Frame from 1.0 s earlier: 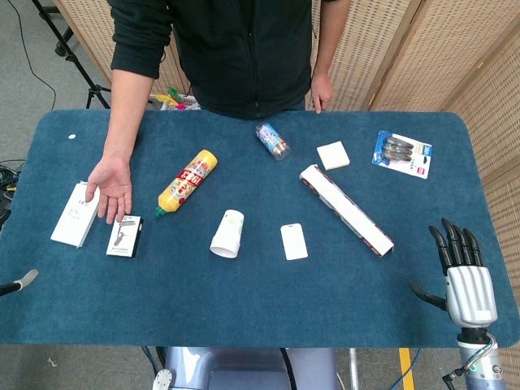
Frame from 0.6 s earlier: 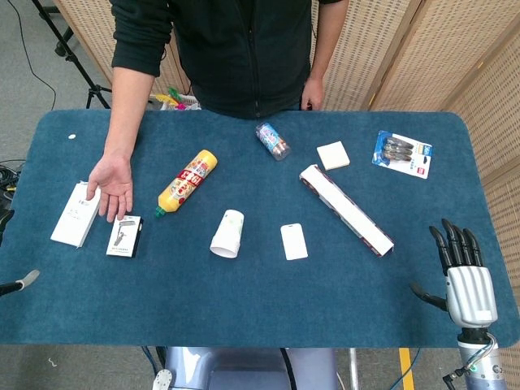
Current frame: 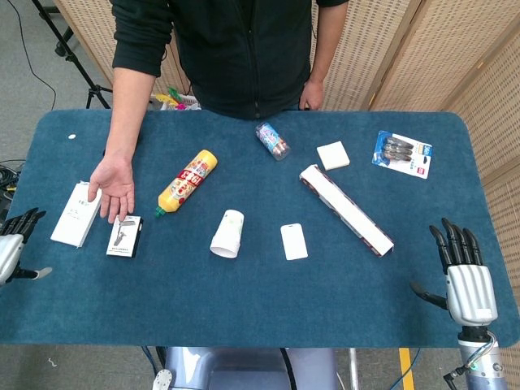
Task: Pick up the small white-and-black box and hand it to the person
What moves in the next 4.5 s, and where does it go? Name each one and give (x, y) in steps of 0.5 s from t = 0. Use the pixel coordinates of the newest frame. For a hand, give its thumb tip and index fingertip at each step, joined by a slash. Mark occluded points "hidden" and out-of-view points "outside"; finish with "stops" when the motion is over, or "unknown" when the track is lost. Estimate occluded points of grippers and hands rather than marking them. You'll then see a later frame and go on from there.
small white-and-black box: (124, 236) (124, 236) (124, 235) (124, 234) (120, 230) (58, 213) (47, 198) (95, 197) (101, 192) (96, 192)
left robot hand: (51, 269)/(45, 212) (99, 255)/(96, 205) (115, 261)/(112, 215) (121, 260)/(115, 214) (120, 254)/(110, 212) (63, 239)/(55, 189) (55, 226)/(39, 171) (98, 226)/(90, 170) (98, 221)/(83, 162) (78, 221)/(57, 160)

